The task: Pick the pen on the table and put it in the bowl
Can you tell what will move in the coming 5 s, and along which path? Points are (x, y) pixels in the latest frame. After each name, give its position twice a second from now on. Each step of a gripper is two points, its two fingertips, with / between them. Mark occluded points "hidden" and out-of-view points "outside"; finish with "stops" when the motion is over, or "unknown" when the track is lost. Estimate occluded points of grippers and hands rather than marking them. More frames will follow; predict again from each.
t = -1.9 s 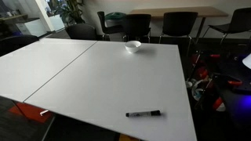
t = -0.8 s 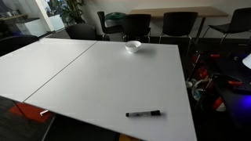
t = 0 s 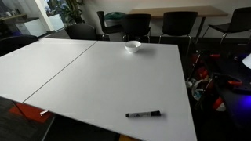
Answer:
gripper: outside outside outside (147, 25)/(157, 34) (144, 36)/(154, 49) (143, 42)/(154, 55) (146, 66)/(154, 86) (149, 88)/(158, 113) (145, 101)/(153, 125) (141, 103)/(146, 125) (139, 106)/(143, 126)

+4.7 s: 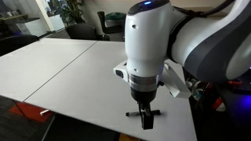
black and grey marker pen: (143, 114) (143, 114) (142, 115) (141, 112) (143, 89) (146, 60) (140, 43) (143, 37) (143, 38) (143, 38) (144, 34)
gripper: (139, 104)/(145, 126) (139, 110)/(142, 124) (137, 114)/(138, 118) (135, 112)/(136, 116) (136, 90)/(137, 94) (141, 59)/(142, 61) (139, 42)/(139, 44) (139, 36)/(138, 38) (140, 35)/(138, 37) (141, 36)/(138, 37) (143, 32)/(140, 33)

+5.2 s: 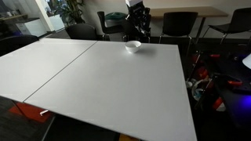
black and grey marker pen: (144, 32) (143, 30) (142, 30) (135, 33) (131, 37) (133, 36) (135, 35) (136, 35) (134, 37) (133, 40) (133, 41)
gripper: (142, 30)/(140, 31) (142, 29)/(140, 31) (142, 28)/(140, 30) (135, 29)/(132, 30) (132, 35)/(130, 36) (133, 41)/(131, 41) (135, 37)/(133, 37) (138, 33)/(136, 33) (136, 34)/(134, 34) (135, 36)/(132, 37) (138, 33)/(128, 35)

